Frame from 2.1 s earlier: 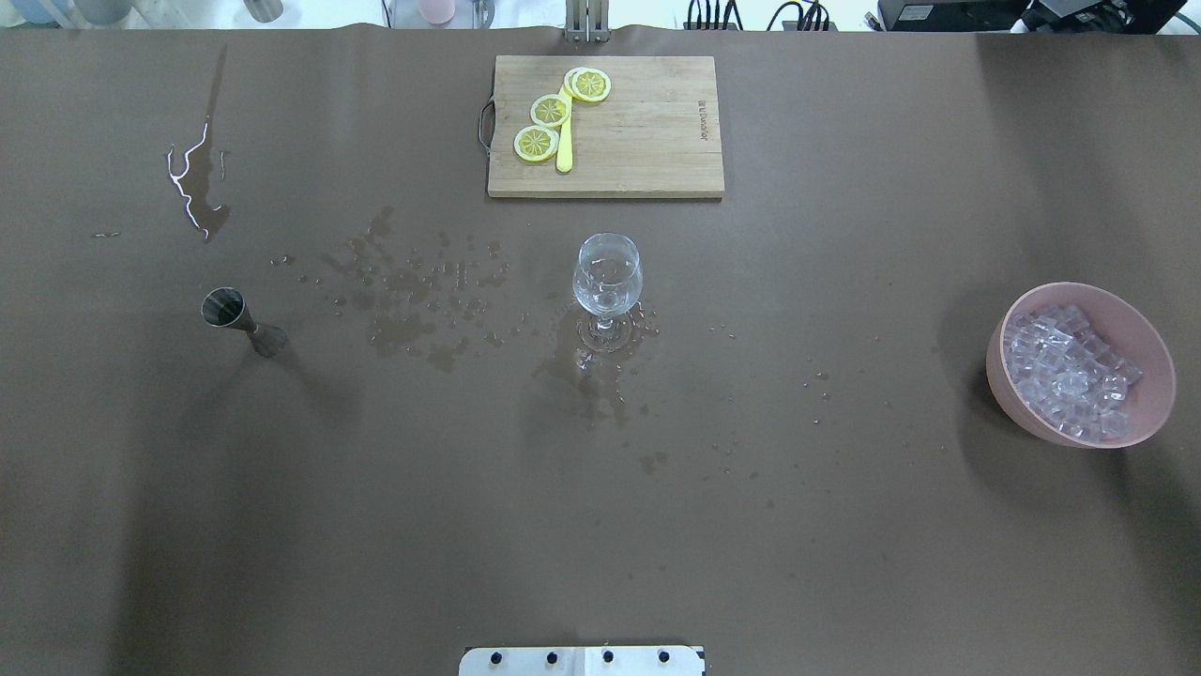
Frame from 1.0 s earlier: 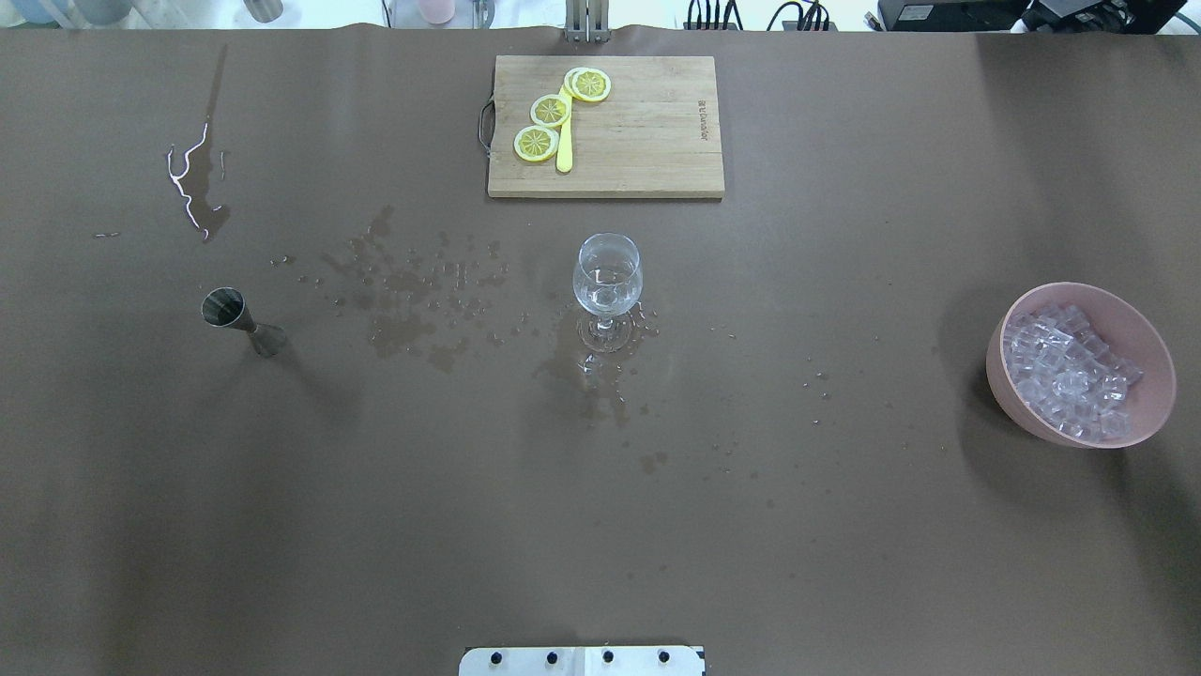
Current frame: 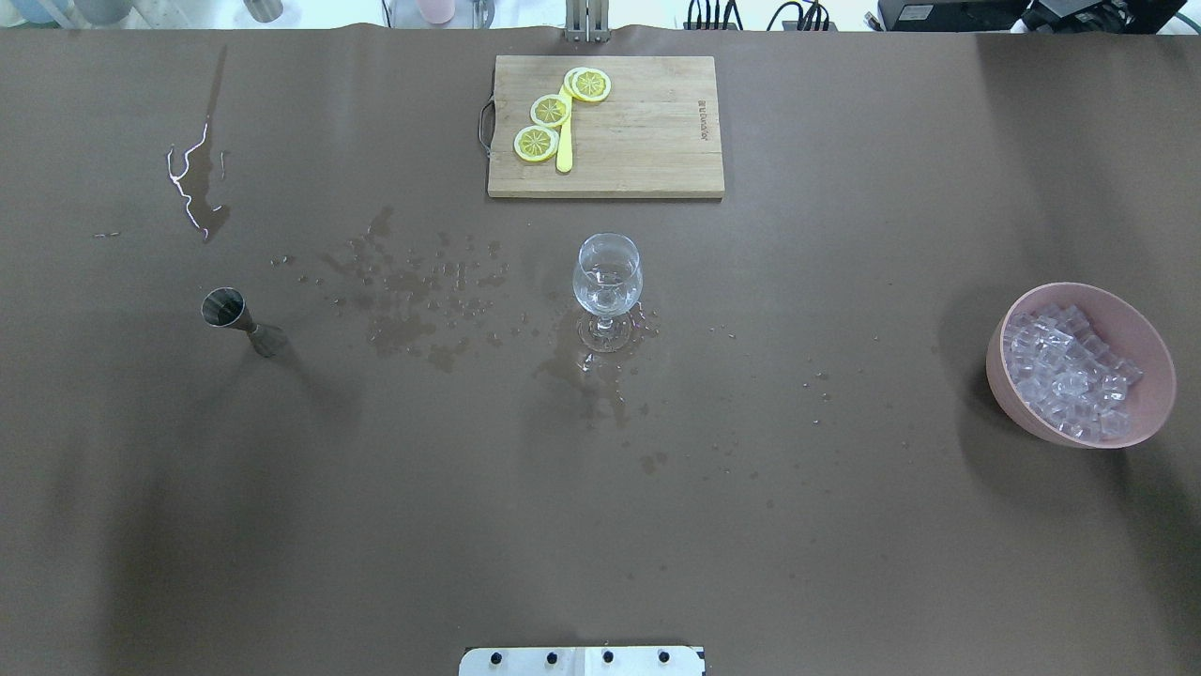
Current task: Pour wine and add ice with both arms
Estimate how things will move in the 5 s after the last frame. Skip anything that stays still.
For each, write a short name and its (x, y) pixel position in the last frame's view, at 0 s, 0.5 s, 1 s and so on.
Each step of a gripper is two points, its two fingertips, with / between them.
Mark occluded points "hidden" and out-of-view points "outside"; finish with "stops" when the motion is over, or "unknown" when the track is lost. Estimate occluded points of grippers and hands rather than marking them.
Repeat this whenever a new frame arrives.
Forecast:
steel jigger: (244, 323) (244, 323) (244, 323) (244, 323) (244, 323) (244, 323) (244, 323) (244, 323) (244, 321) (254, 308) (282, 280)
robot's left gripper: outside outside (30, 213)/(67, 264) (118, 284)/(143, 335) (171, 297)/(201, 347) (213, 308)/(248, 357) (228, 289)/(267, 334) (231, 281)/(272, 325) (249, 292)/(279, 326) (265, 301)/(276, 313) (301, 281)/(310, 292)

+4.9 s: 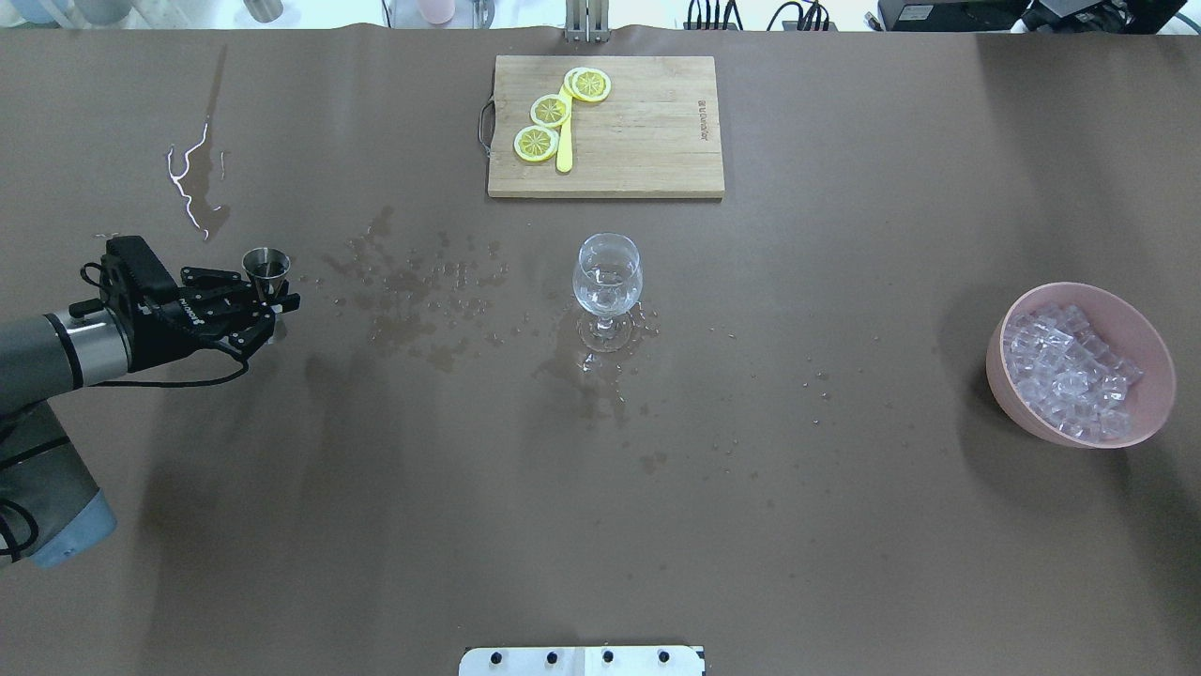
steel jigger: (270, 289) (309, 259) (365, 225) (418, 213) (456, 224) (488, 226) (519, 220) (547, 213) stops
robot's left gripper: (290, 288)/(300, 299) (328, 257)/(337, 268) (389, 221)/(399, 233) (438, 201)/(449, 214) (480, 211)/(491, 224) (544, 221)/(556, 237) (552, 208)/(561, 225) (556, 189)/(563, 206) (543, 172)/(548, 189) (547, 182)/(550, 199) (545, 182)/(547, 198)

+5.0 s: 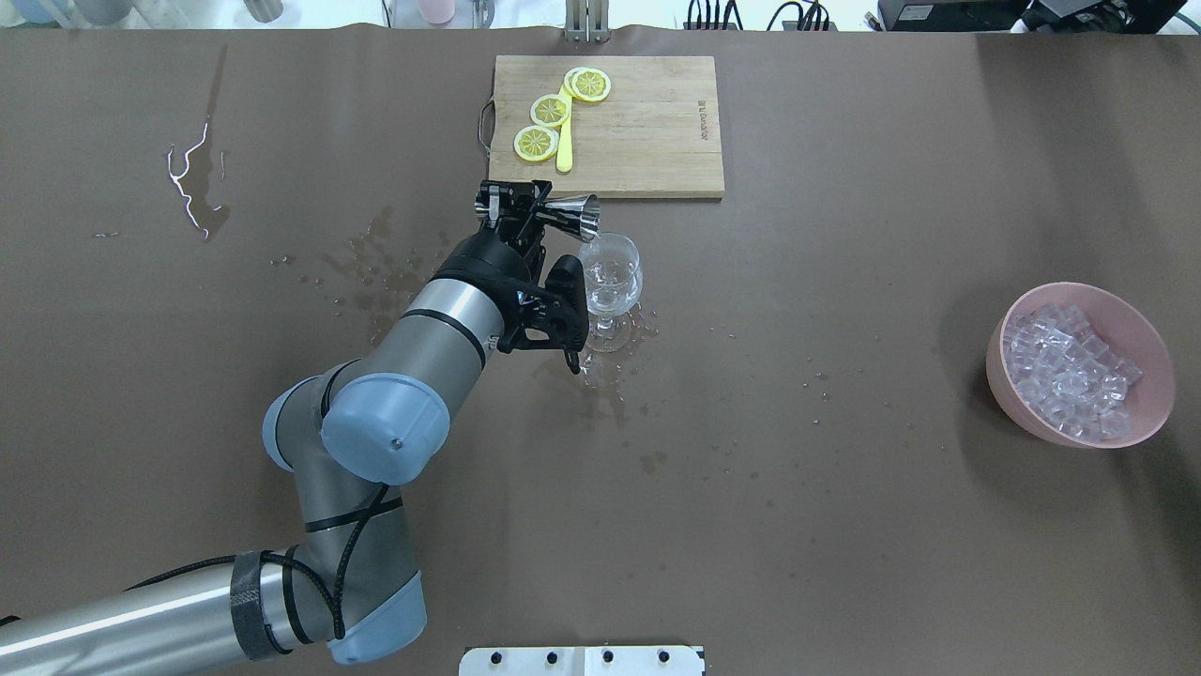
steel jigger: (540, 208) (541, 214) (544, 215) (528, 191) (435, 132) (305, 141) (232, 169) (198, 194) (182, 207) (178, 213) (178, 223)
robot's left gripper: (545, 182)/(547, 198) (545, 186)/(545, 202) (549, 186)/(547, 203) (549, 163)/(550, 180) (435, 109)/(447, 126) (298, 117)/(316, 127) (238, 156)/(255, 159) (205, 190)/(220, 191) (189, 198)/(204, 199) (182, 201)/(197, 202) (165, 205)/(205, 208)

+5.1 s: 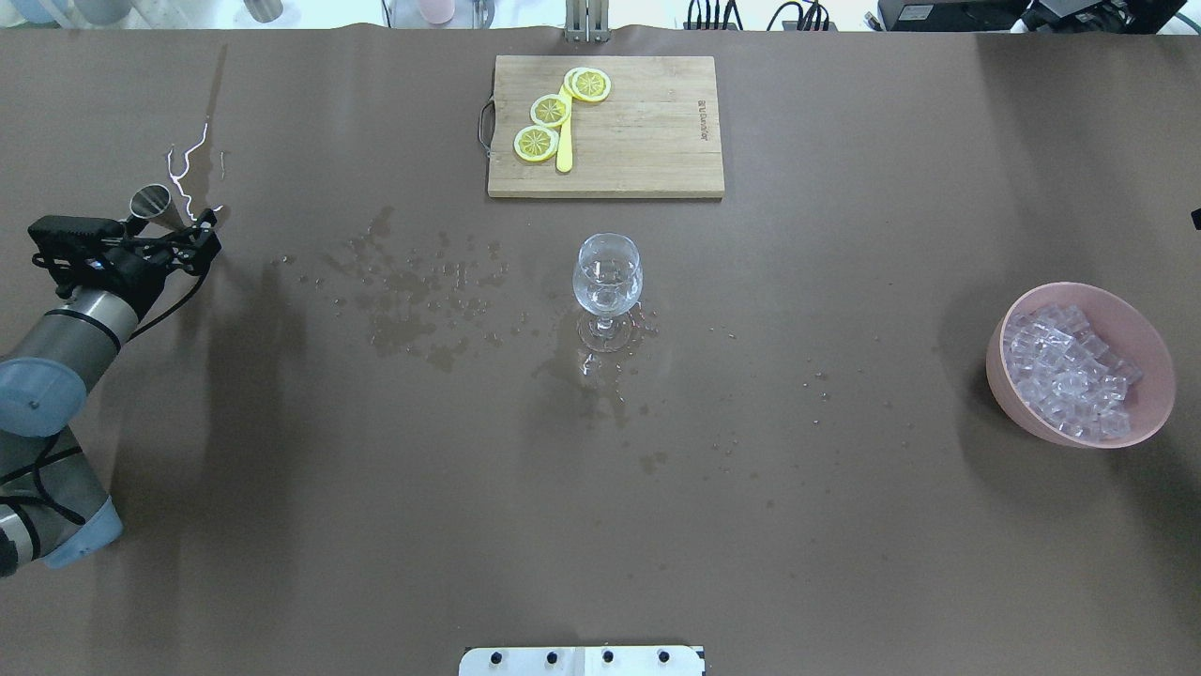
robot's left gripper: (155, 208)/(210, 211) (128, 219)/(194, 224) (136, 237)/(196, 245) (81, 256)/(139, 266) outside/(39, 279) outside outside outside/(6, 253) outside stops
robot's right gripper: outside outside (1199, 220)/outside (1199, 219)/outside (1187, 215)/outside (1067, 224)/(1140, 212) (1058, 325)/(1129, 316) (1052, 377)/(1117, 369) (1045, 376)/(1096, 369) (1054, 380)/(1088, 376) (1049, 378)/(1067, 376)

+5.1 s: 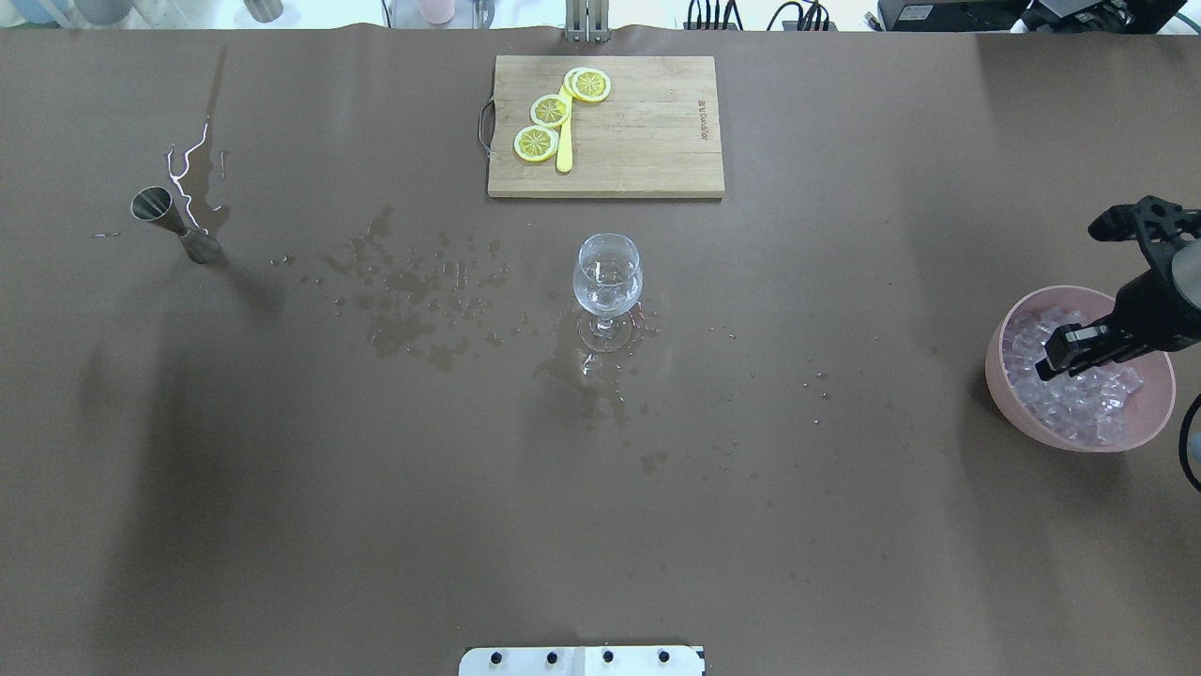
clear ice cube: (1049, 379) (871, 273) (715, 247) (599, 238) (601, 268) (606, 287) stops
robot's right gripper: (1036, 365)/(1054, 364) (871, 259)/(891, 263) (652, 229)/(674, 237) (581, 223)/(603, 232) (588, 219)/(611, 229) (586, 201)/(644, 227) (818, 147)/(892, 165) (1094, 136)/(1161, 130) outside outside outside

